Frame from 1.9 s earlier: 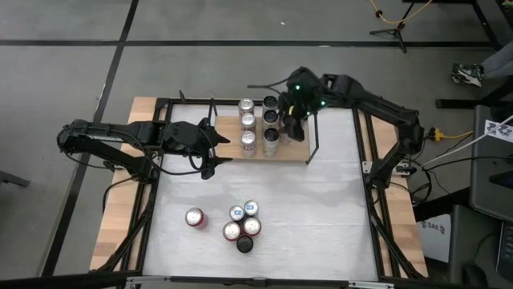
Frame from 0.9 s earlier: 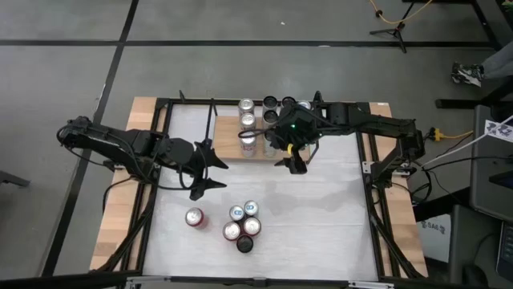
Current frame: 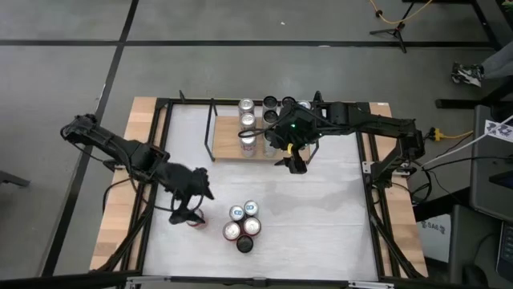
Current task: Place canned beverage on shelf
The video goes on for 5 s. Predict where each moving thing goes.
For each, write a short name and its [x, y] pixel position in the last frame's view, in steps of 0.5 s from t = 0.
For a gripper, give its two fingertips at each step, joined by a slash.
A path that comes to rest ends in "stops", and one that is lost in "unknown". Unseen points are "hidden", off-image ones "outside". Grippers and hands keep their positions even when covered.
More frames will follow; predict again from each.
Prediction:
red soda can: [196, 218] [196, 218] [196, 218] hidden hidden hidden hidden hidden hidden hidden [216, 198]
robot's left gripper: [214, 200]/[205, 222] [198, 202]/[191, 225] [199, 207]/[191, 230] [200, 208]/[193, 231] [200, 208]/[194, 230] [199, 206]/[190, 228] [202, 207]/[191, 228] [201, 209]/[193, 228] [201, 209]/[195, 225] [205, 205]/[200, 221] [216, 186]/[213, 202]

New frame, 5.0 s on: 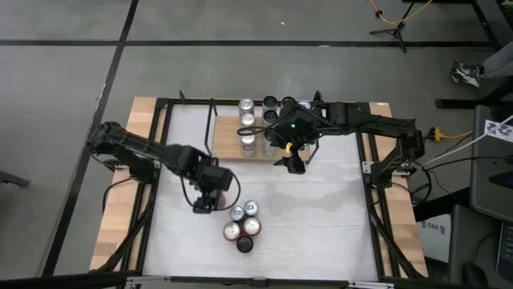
red soda can: [216, 198] [220, 175] [224, 152] [228, 129] [228, 120] [228, 119] stops
robot's left gripper: [216, 186]/[213, 202] [224, 163]/[222, 179] [224, 138]/[223, 153] [225, 119]/[224, 134] [226, 112]/[225, 125] [229, 111]/[228, 125] [225, 113]/[224, 126] [226, 112]/[224, 127] [226, 112]/[225, 127] [227, 110]/[226, 127] [222, 103]/[222, 121]

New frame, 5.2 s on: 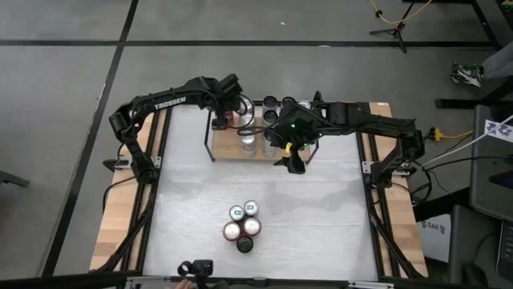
robot's left gripper: [224, 102]/[224, 120] [226, 101]/[226, 119] [226, 101]/[226, 120] [228, 99]/[228, 117] [223, 91]/[226, 111] [218, 99]/[225, 120] [219, 136]/[221, 157] [227, 160]/[226, 182] stops
robot's right gripper: [274, 164]/[272, 147] [274, 164]/[272, 147] [274, 164]/[272, 147] [274, 164]/[272, 147] [274, 164]/[272, 147] [268, 164]/[268, 147] [263, 183]/[266, 165] [256, 207]/[259, 188] [255, 206]/[258, 189] [250, 210]/[253, 193] [248, 212]/[251, 195]

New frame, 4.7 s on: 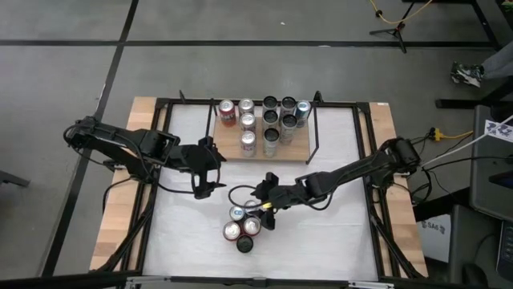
slim blue and silver can: [252, 211] [252, 211] [252, 211] [252, 211] [252, 210] [251, 202] [251, 188] [250, 180] [261, 176] stops
robot's right gripper: [249, 211]/[252, 195] [247, 214]/[250, 197] [247, 214]/[249, 198] [246, 216]/[249, 200] [247, 212]/[249, 200] [247, 208]/[249, 195] [248, 199]/[247, 186] [244, 180]/[248, 168] [254, 174]/[263, 167] [258, 169]/[268, 164] [258, 171]/[268, 166]

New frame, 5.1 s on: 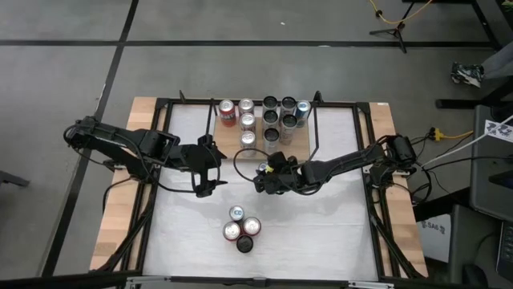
robot's right gripper: [258, 171]/[268, 166] [258, 171]/[268, 166] [256, 174]/[270, 166] [257, 173]/[269, 163] [264, 192]/[263, 174] [265, 180]/[261, 163] stops

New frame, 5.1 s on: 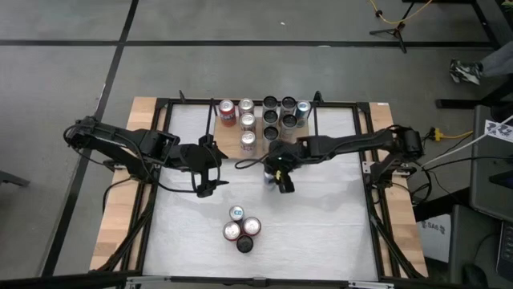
slim blue and silver can: [270, 178] [286, 173] [298, 156] [305, 140] [302, 130] stops
robot's right gripper: [268, 181]/[266, 169] [285, 174]/[284, 161] [296, 157]/[299, 145] [303, 140]/[307, 128] [302, 128]/[306, 117] [302, 130]/[306, 119] stops

